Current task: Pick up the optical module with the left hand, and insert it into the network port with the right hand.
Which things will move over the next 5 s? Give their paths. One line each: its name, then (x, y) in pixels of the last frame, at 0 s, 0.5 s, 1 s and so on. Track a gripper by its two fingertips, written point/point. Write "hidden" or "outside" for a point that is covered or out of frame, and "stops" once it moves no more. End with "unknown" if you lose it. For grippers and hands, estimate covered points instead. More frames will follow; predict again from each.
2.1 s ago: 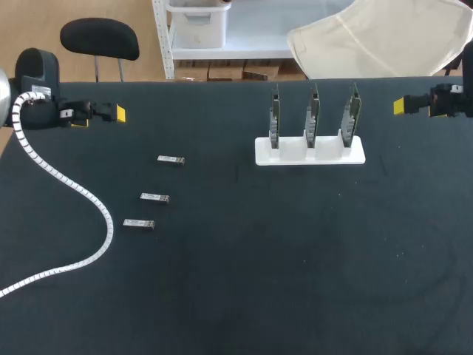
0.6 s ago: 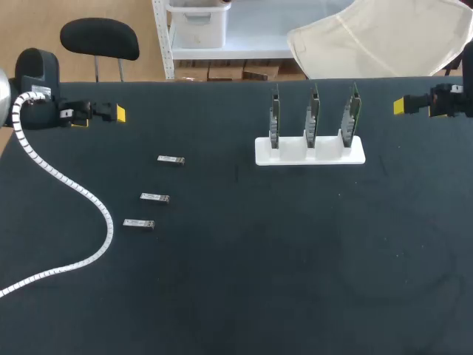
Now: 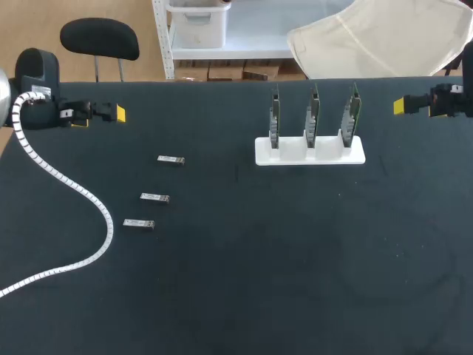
robot's left gripper: (87, 122)/(121, 117) (88, 122)/(122, 120) (81, 109)/(111, 127) (91, 99)/(105, 128) (121, 117)/(125, 146) (132, 127)/(133, 161) (132, 128)/(135, 161) (141, 133)/(134, 168) (158, 137)/(149, 169) (164, 142)/(156, 173) (167, 150)/(158, 182)

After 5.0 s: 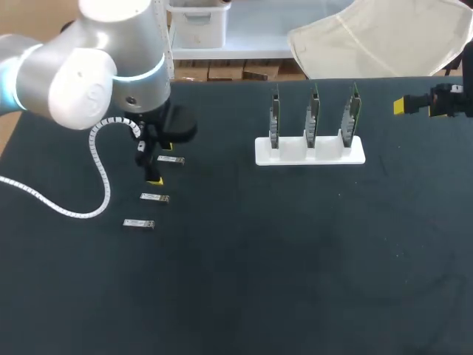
small silver optical module: (171, 160) (171, 160) (171, 160) (171, 160) (170, 159) (172, 118) (182, 67) (182, 69) (201, 62) (233, 46) (239, 43)
robot's left gripper: (167, 150)/(158, 182) (167, 147)/(159, 178) (170, 149)/(162, 179) (168, 155)/(162, 177) (165, 164)/(164, 168) (166, 119)/(167, 123) (178, 68)/(179, 73) (177, 71)/(178, 76) (203, 62)/(204, 67) (235, 50)/(236, 54) (237, 49)/(238, 54)

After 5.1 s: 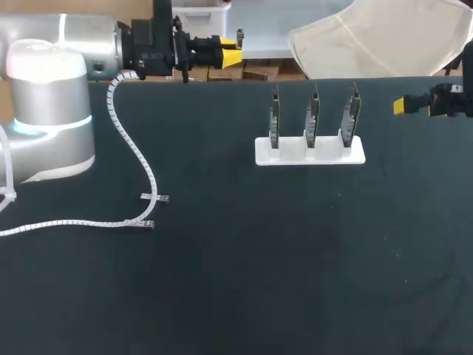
small silver optical module: (239, 43) (251, 49) (263, 55) (273, 61) (274, 64) (276, 67) (277, 70) stops
robot's left gripper: (239, 49)/(240, 54) (261, 53)/(262, 58) (268, 60)/(269, 64) (271, 66)/(272, 70) (280, 71)/(280, 75) (278, 73)/(278, 77) stops
robot's right gripper: (397, 110)/(430, 112) (397, 110)/(430, 112) (397, 110)/(430, 112) (397, 110)/(430, 112) (397, 110)/(430, 112) (397, 110)/(430, 112) (397, 110)/(430, 112) (397, 110)/(430, 112) (395, 101)/(427, 98) (372, 90)/(395, 80) (374, 88)/(392, 82)

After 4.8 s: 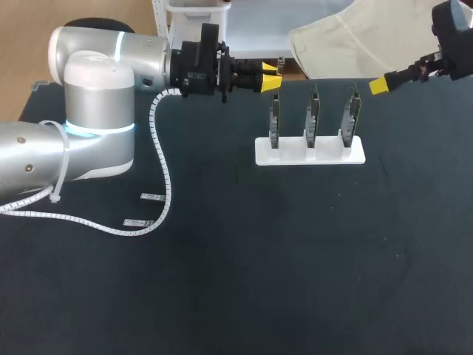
robot's right gripper: (373, 89)/(392, 82) (358, 88)/(370, 75) (345, 98)/(342, 72) (321, 88)/(318, 63) (309, 83)/(301, 54) (295, 80)/(289, 53) (284, 77)/(281, 52) (279, 77)/(276, 52) (278, 72)/(276, 58) (277, 68)/(277, 64) (277, 68)/(276, 64)

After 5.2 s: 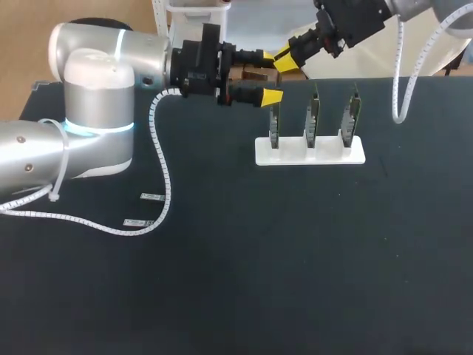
small silver optical module: (279, 73) (282, 75) (282, 75) (282, 75) (283, 76) (284, 77) (284, 77) (285, 78) (279, 84) stops
robot's left gripper: (280, 65)/(281, 94) (269, 68)/(270, 97) (260, 83)/(260, 111) (260, 83)/(261, 112) (256, 84)/(259, 111) stops
robot's right gripper: (277, 66)/(277, 62) (280, 67)/(280, 63) (281, 67)/(281, 63) (282, 66)/(281, 62) (282, 66)/(282, 62) (283, 67)/(283, 63) (283, 68)/(283, 64) (284, 71)/(283, 66) (277, 75)/(277, 71) (274, 80)/(273, 76) (273, 77)/(272, 73)

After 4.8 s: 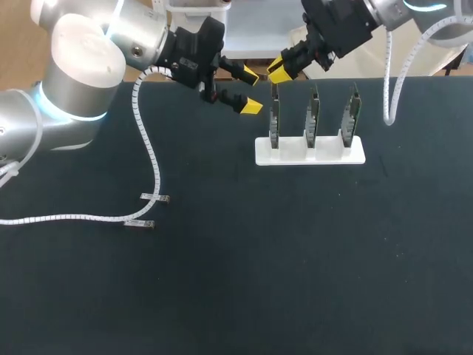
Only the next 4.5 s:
small silver optical module: (274, 85) (277, 85) (277, 86) (276, 90) (276, 97) (276, 101) stops
robot's right gripper: (272, 77)/(271, 73) (276, 77)/(276, 73) (275, 79)/(274, 74) (276, 80)/(275, 76) (274, 85)/(274, 81) (275, 86)/(273, 68) (291, 86)/(286, 65) (290, 78)/(288, 71) (283, 77)/(283, 77) (277, 84)/(277, 84)

